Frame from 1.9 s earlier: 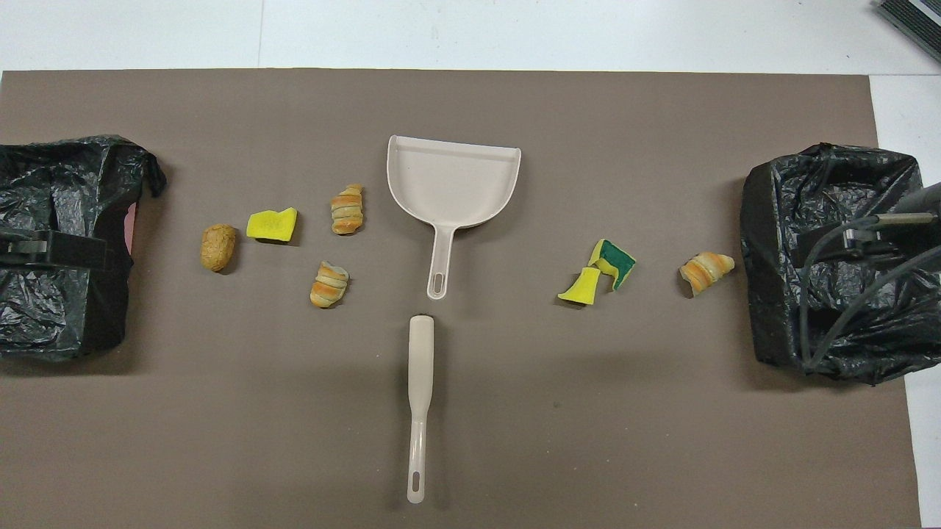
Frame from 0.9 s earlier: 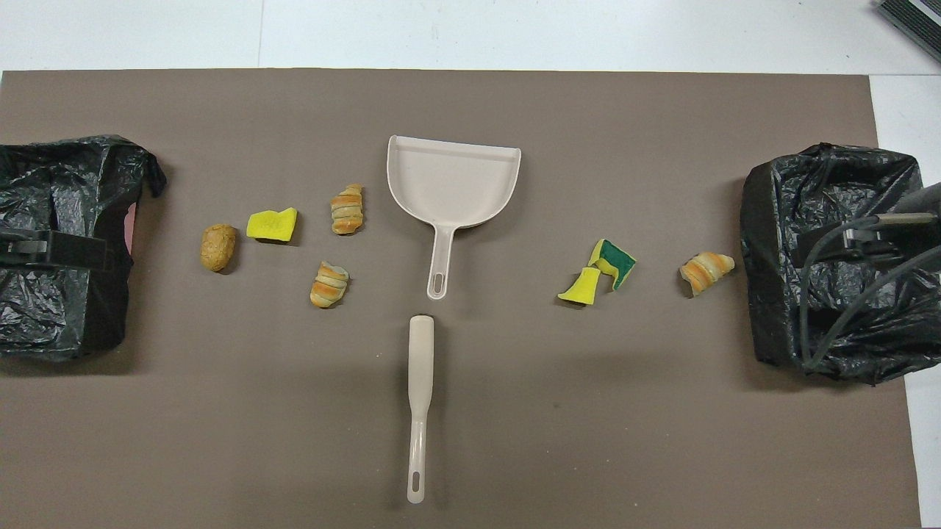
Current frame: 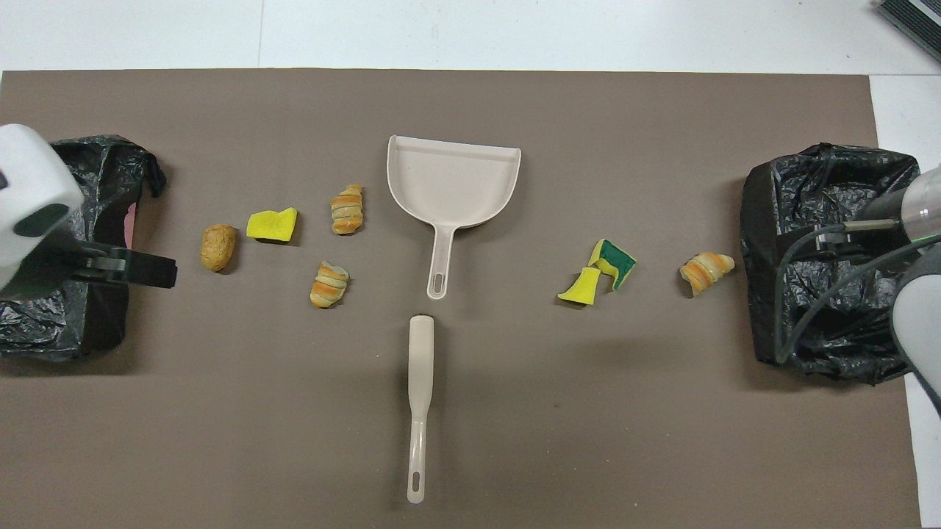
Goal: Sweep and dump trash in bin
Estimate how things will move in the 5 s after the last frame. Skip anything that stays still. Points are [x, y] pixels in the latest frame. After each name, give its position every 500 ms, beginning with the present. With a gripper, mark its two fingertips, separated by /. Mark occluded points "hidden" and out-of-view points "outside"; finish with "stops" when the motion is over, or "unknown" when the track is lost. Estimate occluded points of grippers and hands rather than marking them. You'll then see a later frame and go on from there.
beige hand brush: [419, 404] [419, 404] [419, 404] [419, 404] [419, 404] [417, 403] [389, 397] [311, 373] [219, 310] [163, 259] [196, 270]
robot's left gripper: [161, 273]/[76, 264] [302, 331]/[228, 319] [404, 399]/[340, 388] [433, 440]/[378, 428] [440, 444]/[385, 433] [423, 437]/[404, 433] [397, 430]/[382, 428] [323, 412]/[306, 410] [203, 356]/[185, 357] [176, 291]/[158, 293] [197, 301]/[181, 303]
robot's right gripper: [852, 254]/[779, 255] [814, 258]/[744, 265] [725, 259]/[659, 270] [601, 274]/[538, 275] [556, 263]/[495, 260] [527, 258]/[468, 249] [478, 260]/[426, 253] [465, 262]/[428, 258] [460, 260]/[435, 258] [452, 253]/[434, 255] [500, 262]/[482, 270]

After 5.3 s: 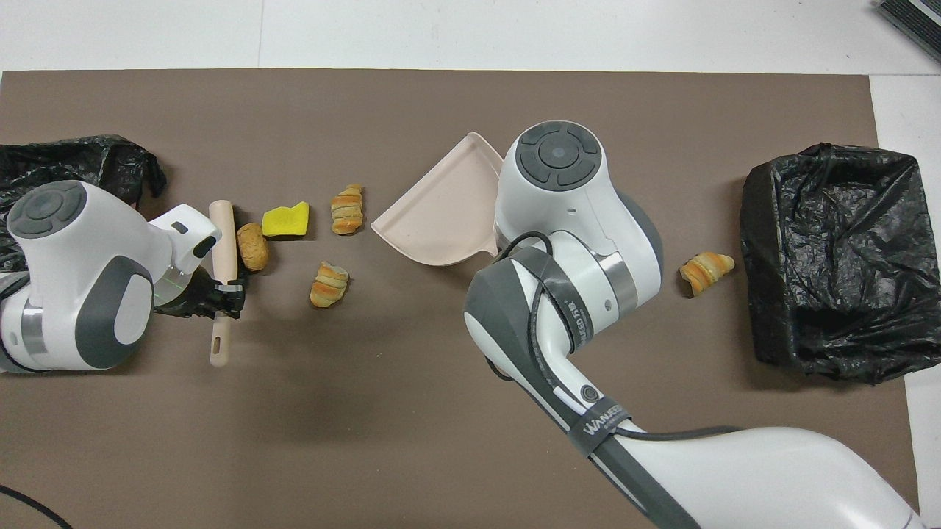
beige dustpan: [454, 212] [461, 249] [469, 269] [468, 270] [468, 269] [466, 268] stops
beige hand brush: [223, 279] [271, 283] [267, 278] [295, 310] [378, 331] [375, 315] [269, 214] [282, 210] [331, 248] [372, 285] [367, 288]
brown potato-shaped nugget: [253, 247] [302, 253] [306, 251] [322, 254] [404, 270] [426, 270] [428, 270] [428, 270] [428, 270] [436, 277] [440, 275]
yellow sponge piece: [287, 220] [321, 210] [324, 209] [325, 209] [322, 209] [322, 209] [322, 209] [325, 210] [363, 251] [406, 287] [409, 299]
small striped croissant: [347, 209] [357, 204] [359, 204] [359, 204] [362, 204] [362, 204] [362, 204] [362, 204] [381, 222] [410, 246] [432, 240]
small striped croissant: [329, 285] [329, 285] [329, 285] [342, 288] [425, 305] [458, 299] stops
robot's left gripper: [230, 310]/[215, 313] [281, 316]/[266, 317] [268, 307]/[252, 308] [304, 340]/[288, 341] [392, 360]/[377, 362] [394, 352]/[378, 352] [272, 252]/[255, 249] [271, 239]/[256, 233] [329, 278]/[316, 273] [367, 319]/[353, 316] [392, 329]/[376, 328]
robot's right gripper: [522, 260]/[508, 272] [542, 257]/[538, 275] stops

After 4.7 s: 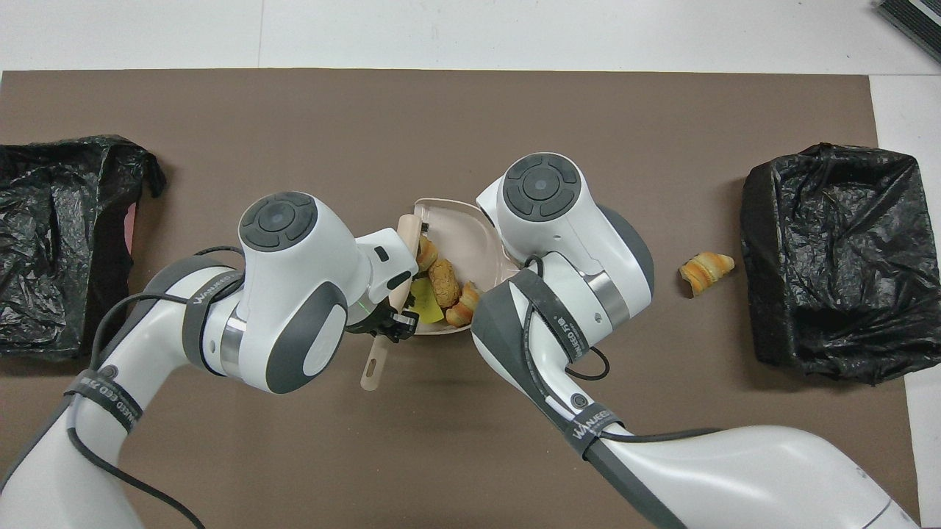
beige dustpan: [466, 267] [460, 256] [455, 250] [459, 257] [462, 255] [467, 251] [503, 234] [587, 235] [685, 246] [796, 252] [900, 242]
beige hand brush: [391, 298] [349, 280] [316, 325] [324, 353] [333, 337] [321, 318] [379, 371] [425, 396] [430, 396] stops
brown potato-shaped nugget: [443, 282] [438, 269] [428, 262] [431, 269] [436, 267] [441, 262] [479, 247] [564, 250] [663, 258] [774, 264] [869, 258]
yellow sponge piece: [425, 300] [397, 298] [382, 288] [387, 295] [401, 291] [413, 284] [450, 271] [537, 280] [642, 293] [754, 300] [844, 293]
small striped croissant: [423, 254] [437, 229] [431, 221] [434, 229] [438, 226] [443, 222] [479, 203] [555, 204] [651, 213] [759, 218] [856, 213]
small striped croissant: [463, 306] [459, 294] [448, 288] [451, 295] [455, 293] [460, 289] [500, 273] [587, 278] [690, 285] [802, 289] [898, 282]
robot's left gripper: [394, 333]/[379, 330] [360, 317]/[344, 317] [320, 361]/[304, 363] [337, 392]/[322, 393] [371, 394]/[355, 394] [331, 350]/[314, 351] [390, 402]/[373, 404] [432, 428]/[416, 430] [442, 425]/[427, 427] [451, 415]/[417, 419] [382, 324]/[325, 332]
robot's right gripper: [540, 260]/[538, 278] [536, 254]/[534, 272] [527, 249]/[524, 267] [530, 258]/[528, 275] [530, 258]/[527, 275] [539, 251]/[536, 269] [583, 230]/[581, 249] [677, 218]/[679, 238] [768, 215]/[773, 235] [895, 219]/[903, 239] outside

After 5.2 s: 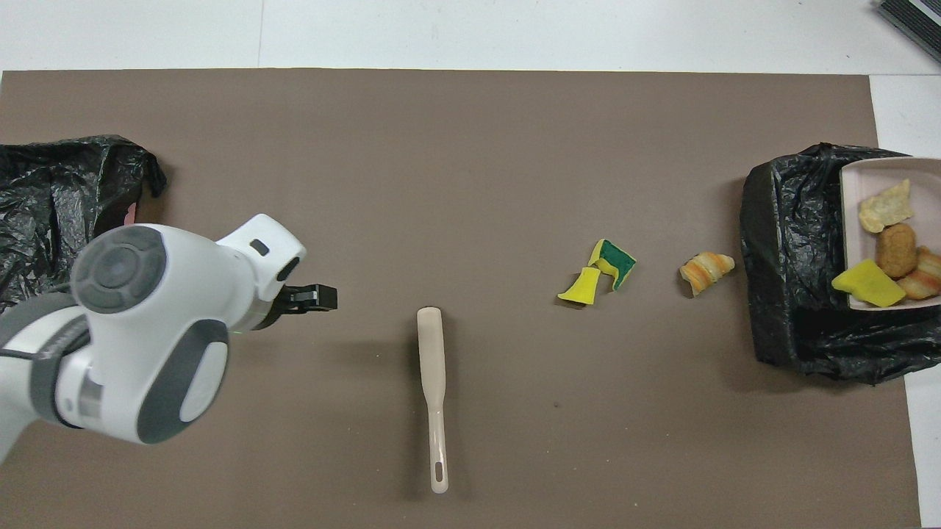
beige dustpan: [934, 231] [927, 209] [932, 203] [921, 199] [843, 206] [722, 197] [623, 184] [539, 190] [481, 179] stops
brown potato-shaped nugget: [897, 250] [864, 231] [832, 234] [831, 234] hidden [831, 234] hidden [831, 234] stops
yellow sponge piece: [868, 284] [836, 264] [832, 275] [832, 275] [832, 275] [832, 275] hidden [832, 275] stops
small striped croissant: [885, 206] [869, 186] [819, 179] [819, 179] hidden [819, 179] hidden [819, 179] stops
small striped croissant: [925, 275] [892, 258] [871, 262] [858, 247] hidden hidden hidden [856, 245] stops
robot's left gripper: [326, 302]/[266, 308] [200, 281]/[126, 283] [141, 279]/[53, 282] [98, 303]/[12, 305] [84, 285]/outside [83, 285]/outside [72, 284]/outside stops
robot's right gripper: outside outside outside outside outside [812, 215]/[804, 234] [697, 239]/[680, 251] [568, 255]/[549, 258] [479, 236]/[461, 235] [496, 228]/[454, 223] [504, 242]/[447, 237]

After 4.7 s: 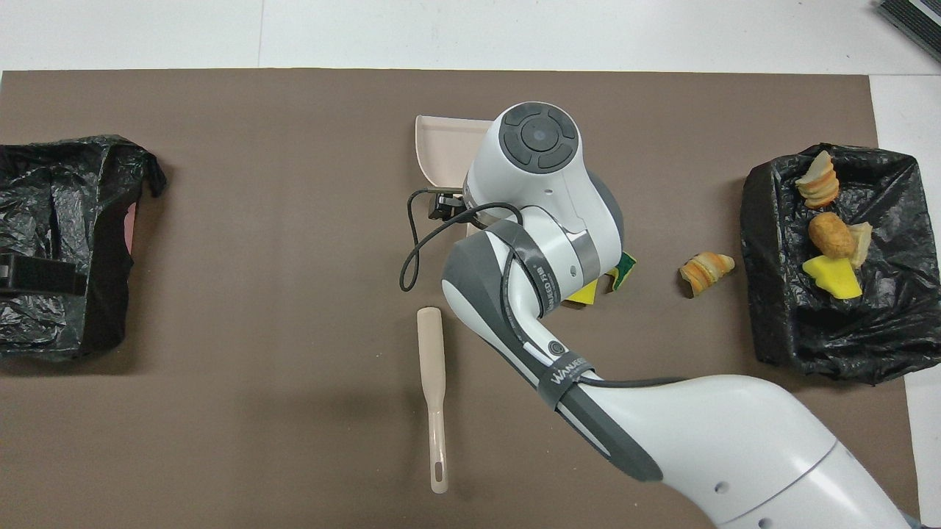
beige hand brush: [434, 397] [434, 397] [434, 397] [435, 398] [442, 403] [450, 408] [512, 379] [609, 328] [699, 299] [726, 293] [673, 295]
small striped croissant: [706, 272] [706, 272] [706, 272] [706, 272] [706, 272] [706, 272] [706, 272] [706, 272] [706, 272] [703, 272] [664, 275]
robot's left gripper: [72, 284]/outside [72, 284]/outside [72, 284]/outside [72, 284]/outside [72, 284]/outside [72, 284]/outside [98, 263]/[6, 263] [298, 206]/[225, 199] [430, 214]/[369, 208] [490, 229]/[434, 222] [500, 239]/[448, 232]
robot's right gripper: [503, 225]/[448, 218] [492, 276]/[433, 276] [468, 359]/[411, 363] [461, 421]/[415, 425] [451, 435]/[430, 436] [444, 448]/[429, 447] [512, 444]/[494, 442] [619, 370]/[601, 369] [713, 330]/[696, 330] [734, 329]/[717, 328] [687, 331]/[671, 333]

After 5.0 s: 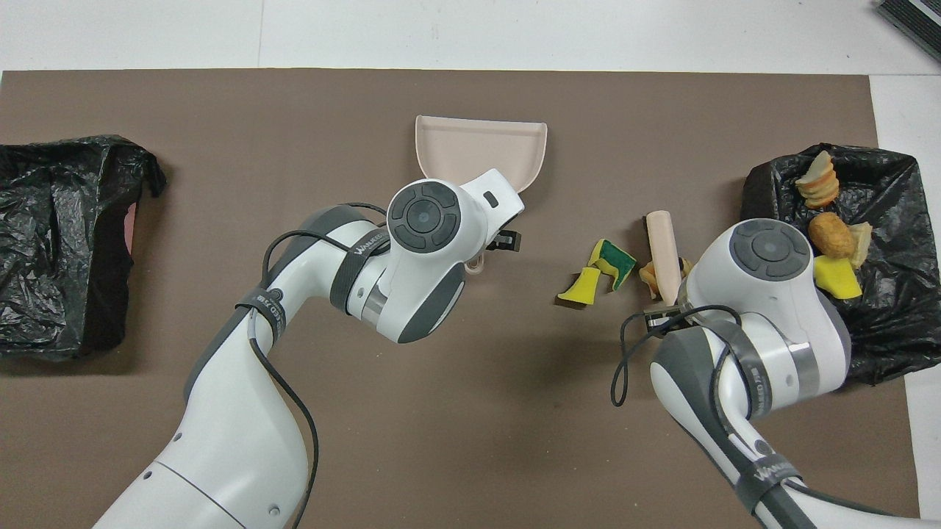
beige dustpan: [479, 175] [481, 169] [447, 153] [418, 200] [420, 275] [441, 296] [447, 307] [435, 302] [379, 271] [339, 267] [335, 275]
beige hand brush: [672, 295] [680, 279] [701, 291] [701, 293] [679, 302] [615, 306] [535, 316] [518, 320] [526, 332] [494, 369] [467, 398]
small striped croissant: [663, 275] [638, 272] [638, 272] [638, 272] [625, 276] [578, 287] [487, 310] [446, 312] [396, 280] [357, 274] [352, 281]
small yellow sponge scrap: [581, 287] [578, 287] [578, 287] [578, 287] [569, 288] [532, 289] [450, 314] [411, 319] [360, 292] [321, 289] [317, 298]
green and yellow sponge piece: [613, 262] [598, 256] [597, 256] [597, 256] [591, 256] [556, 260] [468, 279] [422, 286] [363, 260] [321, 258] [317, 266]
robot's left gripper: [500, 239]/[448, 232] [474, 232]/[456, 227] [409, 212]/[393, 201] [348, 243]/[339, 225] [339, 310]/[334, 291] [369, 328]/[365, 310] [363, 342]/[359, 324] [353, 339]/[348, 320] [313, 315]/[305, 298] [260, 316]/[249, 299] [261, 336]/[251, 321]
robot's right gripper: [686, 331]/[671, 333] [701, 317]/[685, 320] [724, 326]/[709, 330] [721, 328]/[706, 332] [699, 336]/[685, 340] [638, 337]/[624, 340] [552, 352]/[538, 355] [527, 358]/[513, 362] [560, 368]/[544, 371] [513, 406]/[497, 408] [469, 449]/[453, 450]

